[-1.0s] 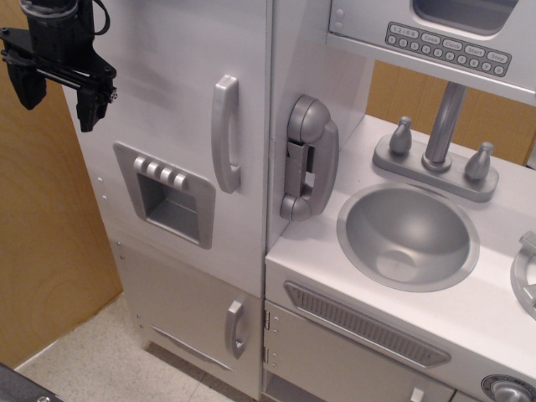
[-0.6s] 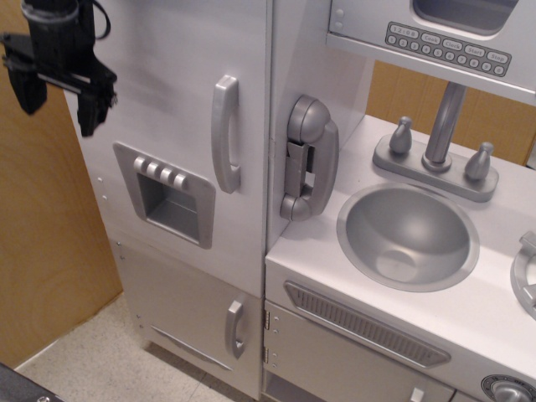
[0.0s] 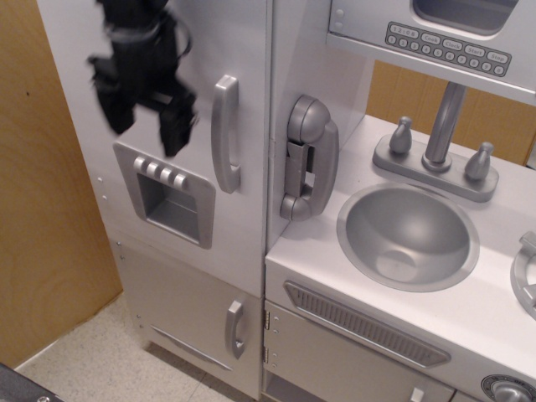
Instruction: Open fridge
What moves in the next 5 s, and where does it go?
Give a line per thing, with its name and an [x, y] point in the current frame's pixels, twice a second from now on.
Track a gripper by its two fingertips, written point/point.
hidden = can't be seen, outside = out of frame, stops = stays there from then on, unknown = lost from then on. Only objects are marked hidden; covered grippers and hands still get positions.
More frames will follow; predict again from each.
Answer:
silver fridge door with ice dispenser: [166, 132] [166, 132] [166, 132] [166, 132] [165, 133] [151, 140] [128, 151] [122, 152] stops
black robot gripper: [119, 134]/[171, 157] [152, 105]/[205, 126] [169, 107]/[221, 128] [193, 132]/[241, 152] [204, 142]/[230, 151] [163, 152]/[192, 164] [92, 168]/[133, 189] [57, 206]/[112, 241] [95, 248]/[154, 286] [188, 206]/[249, 236] [201, 154]/[265, 175]

